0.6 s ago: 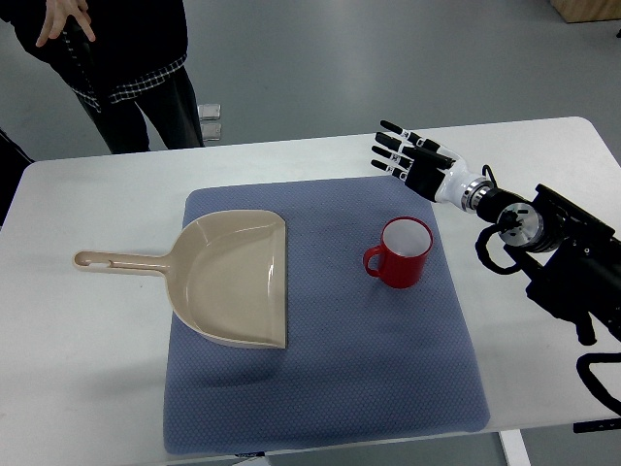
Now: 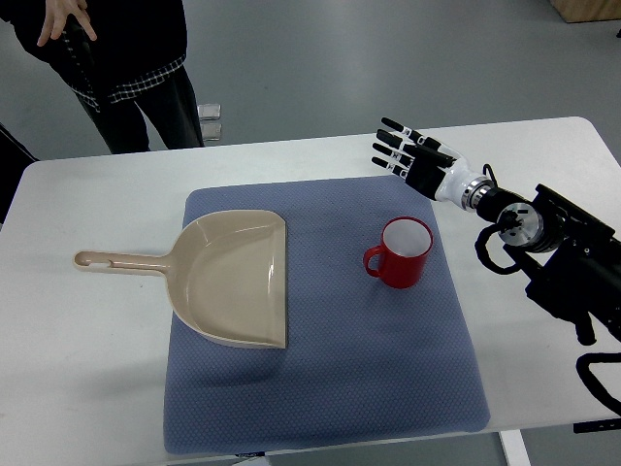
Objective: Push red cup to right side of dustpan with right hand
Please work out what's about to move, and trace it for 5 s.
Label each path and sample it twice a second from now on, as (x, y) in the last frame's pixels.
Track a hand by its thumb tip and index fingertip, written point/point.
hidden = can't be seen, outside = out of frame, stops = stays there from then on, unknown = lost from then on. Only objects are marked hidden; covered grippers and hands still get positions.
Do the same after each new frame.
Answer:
right robot hand: (394, 170)/(373, 159) (419, 152)/(407, 140) (443, 134)/(440, 120) (452, 138)/(448, 96) (465, 147)/(459, 96) (468, 166)/(460, 115) (471, 185)/(462, 134) (467, 206)/(456, 154) (455, 228)/(440, 177) (442, 247)/(424, 196) (430, 258)/(411, 206)
human hand on the left: (86, 8)/(95, 39) (82, 6)/(91, 35) (78, 5)/(86, 31) (35, 29)/(64, 43) (49, 41)/(74, 49) (64, 40)/(71, 44) (78, 39)/(69, 40) (86, 38)/(67, 38) outside outside outside

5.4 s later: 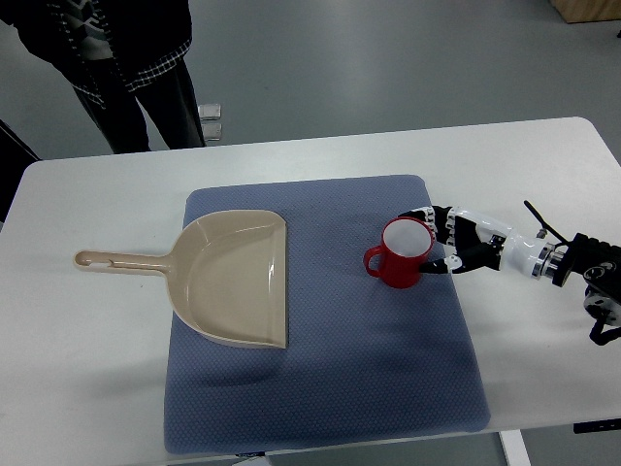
red cup: (401, 252) (399, 254) (392, 259) (376, 270) (360, 281) (345, 291) (339, 295) (333, 299) stops
right robot hand: (420, 268)/(399, 216) (402, 279)/(380, 225) (382, 281)/(361, 228) (367, 291)/(344, 237) (351, 301)/(327, 246) (336, 312)/(311, 255) (331, 316)/(304, 259) (325, 320)/(298, 262) (336, 309)/(308, 251) (358, 288)/(330, 231) (383, 218)/(371, 178)

